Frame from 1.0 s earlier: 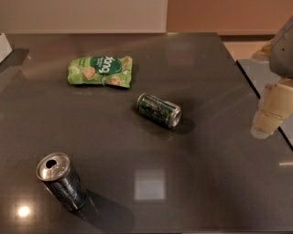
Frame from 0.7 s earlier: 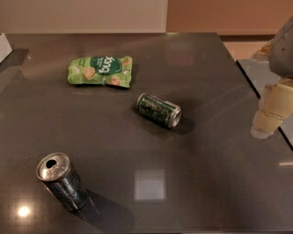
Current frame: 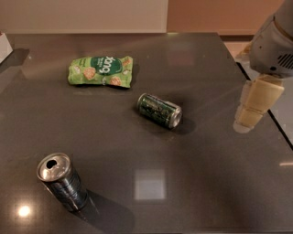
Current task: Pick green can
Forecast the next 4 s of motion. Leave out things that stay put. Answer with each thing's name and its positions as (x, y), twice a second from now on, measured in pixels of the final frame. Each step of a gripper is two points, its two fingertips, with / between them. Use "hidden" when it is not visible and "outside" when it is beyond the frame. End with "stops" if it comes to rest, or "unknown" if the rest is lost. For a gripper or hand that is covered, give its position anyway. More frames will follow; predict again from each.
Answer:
green can: (159, 111) (159, 111) (159, 111) (159, 111) (159, 111) (160, 111) (162, 112) (165, 98) (170, 79)
robot gripper: (241, 130)/(238, 58) (206, 124)/(210, 63) (175, 122)/(185, 69) (152, 128)/(165, 81) (143, 130)/(156, 89) (142, 128)/(154, 95) (148, 121)/(155, 103) (151, 107)/(158, 89) (156, 89)/(163, 71)

